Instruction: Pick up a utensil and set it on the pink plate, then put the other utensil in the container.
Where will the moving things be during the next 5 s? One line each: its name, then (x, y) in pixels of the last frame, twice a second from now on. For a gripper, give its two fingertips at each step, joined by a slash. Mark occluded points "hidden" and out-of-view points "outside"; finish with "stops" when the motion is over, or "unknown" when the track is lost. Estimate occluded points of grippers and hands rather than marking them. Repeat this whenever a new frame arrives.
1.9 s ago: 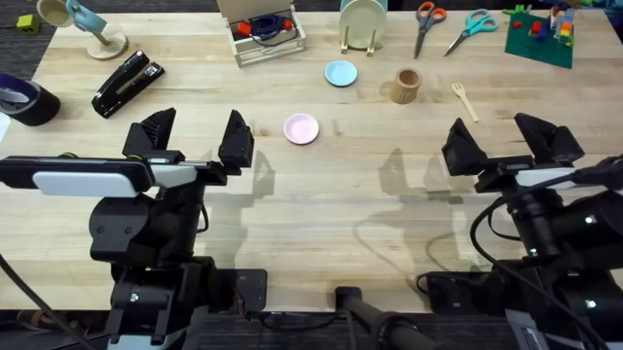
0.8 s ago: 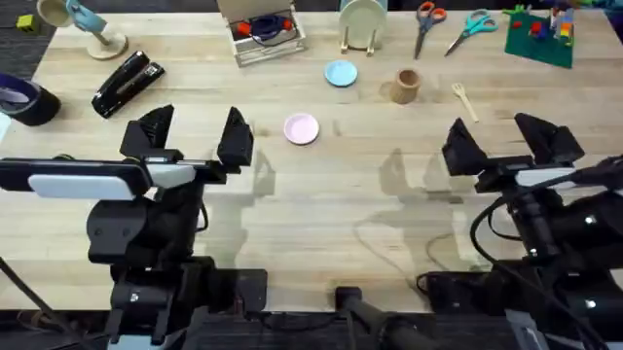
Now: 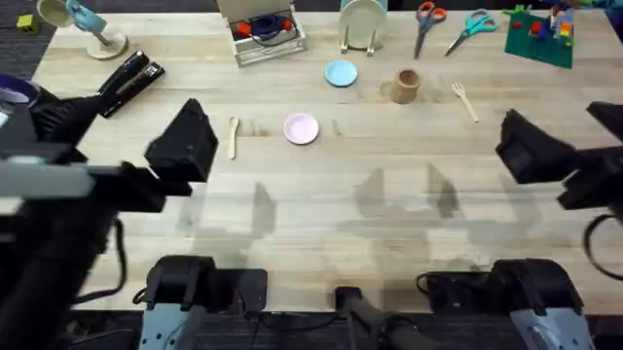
wooden spoon: (233, 137) (233, 137) (233, 137) (233, 137) (233, 137) (233, 137) (233, 137) (233, 137) (234, 140) (228, 124) (230, 85)
robot's left gripper: (100, 97)/(184, 99) (93, 63)/(180, 65) (97, 49)/(182, 50) (105, 52)/(187, 54) (126, 63)/(200, 64) (187, 114)/(237, 115) (209, 130)/(251, 130) (214, 132)/(254, 132) (236, 131)/(237, 131) (232, 125)/(232, 125) (228, 67)/(228, 67)
robot's right gripper: (516, 112)/(590, 106) (537, 84)/(618, 79) (530, 90)/(607, 86) (519, 93)/(592, 91) stops

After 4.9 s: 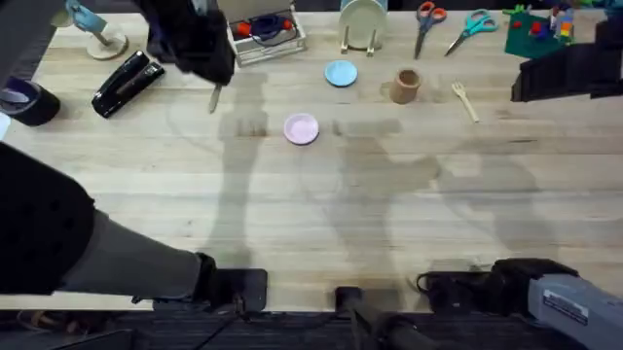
wooden spoon: (218, 87) (279, 77) (299, 94) (301, 120) (301, 123) (301, 126) (303, 128) (304, 128) (304, 128) (304, 128) hidden
robot's left gripper: (221, 79)/(221, 79) (284, 67)/(284, 67) (304, 87)/(304, 87) (307, 114)/(307, 114) (306, 122)/(306, 122) (302, 124)/(308, 126) (299, 113)/(309, 116) (279, 89)/(304, 98) (246, 67)/(305, 88) (252, 67)/(307, 90) (298, 87)/(337, 122)

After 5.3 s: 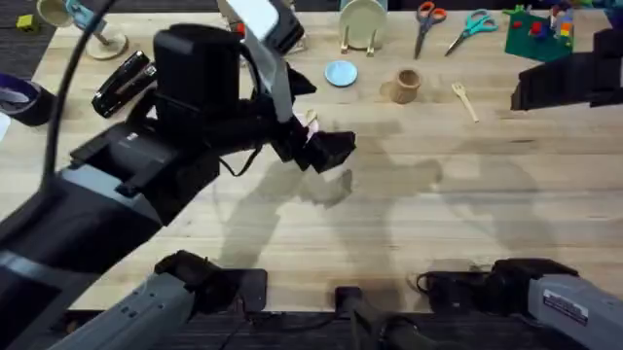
wooden fork: (465, 101) (465, 101) (465, 101) (465, 101) (465, 101) (465, 101) (465, 101) (465, 101) (462, 103) (478, 78) (500, 36)
robot's right gripper: (519, 100)/(592, 98) (535, 104)/(611, 96) (527, 99)/(589, 96) (494, 103)/(539, 96) (473, 100)/(510, 89) (450, 97)/(485, 85) (446, 104)/(480, 94) (455, 102)/(472, 97) (464, 99)/(464, 99) (474, 80)/(474, 80) (509, 34)/(509, 34)

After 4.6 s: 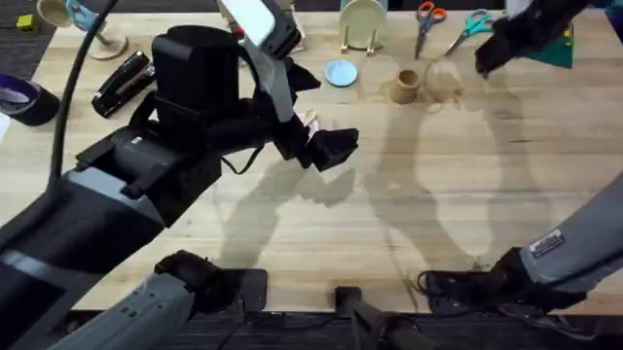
wooden fork: (482, 72) (505, 28) (517, 8) (523, 4) (547, 8) (494, 19) (456, 21) (444, 18) (441, 19) (434, 24) (431, 28)
robot's right gripper: (482, 68)/(482, 68) (512, 27)/(512, 27) outside outside outside (491, 11)/(491, 11) (453, 14)/(453, 14) (448, 8)/(448, 8) (448, 7)/(449, 7) (435, 27)/(435, 26) (434, 26)/(434, 26)

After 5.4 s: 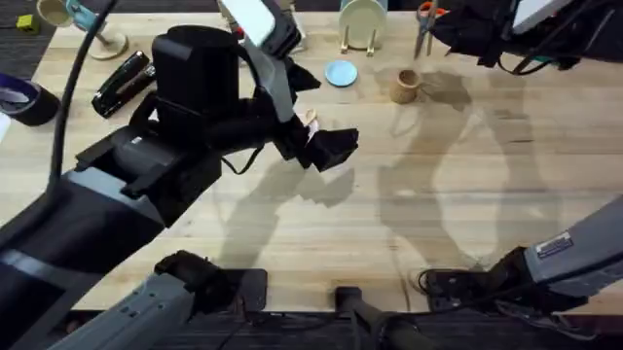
wooden fork: (432, 27) (427, 35) (425, 41) (422, 47) (419, 53) (416, 60) (416, 61) (421, 52) (425, 36) (430, 19) (424, 26)
robot's right gripper: (435, 24)/(435, 24) (429, 34)/(429, 34) (423, 47)/(423, 47) (423, 47)/(423, 46) (422, 48)/(422, 48) (420, 52)/(421, 52) (416, 61)/(416, 61) (433, 51)/(433, 51) (439, 42)/(439, 42) (434, 16)/(434, 16) (427, 21)/(427, 21)

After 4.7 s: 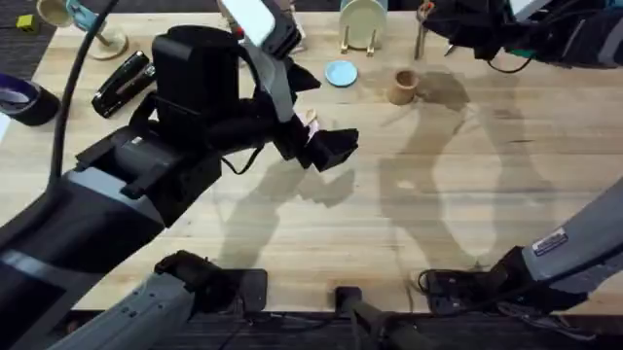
wooden fork: (425, 23) (423, 27) (418, 38) (409, 57) (406, 66) (401, 69) stops
robot's right gripper: (428, 18)/(428, 18) (425, 26)/(425, 26) (421, 35)/(421, 35) (412, 56)/(412, 55) (408, 64)/(408, 64) (408, 67)/(408, 62) (411, 65)/(411, 56) (424, 35)/(423, 27) outside outside outside

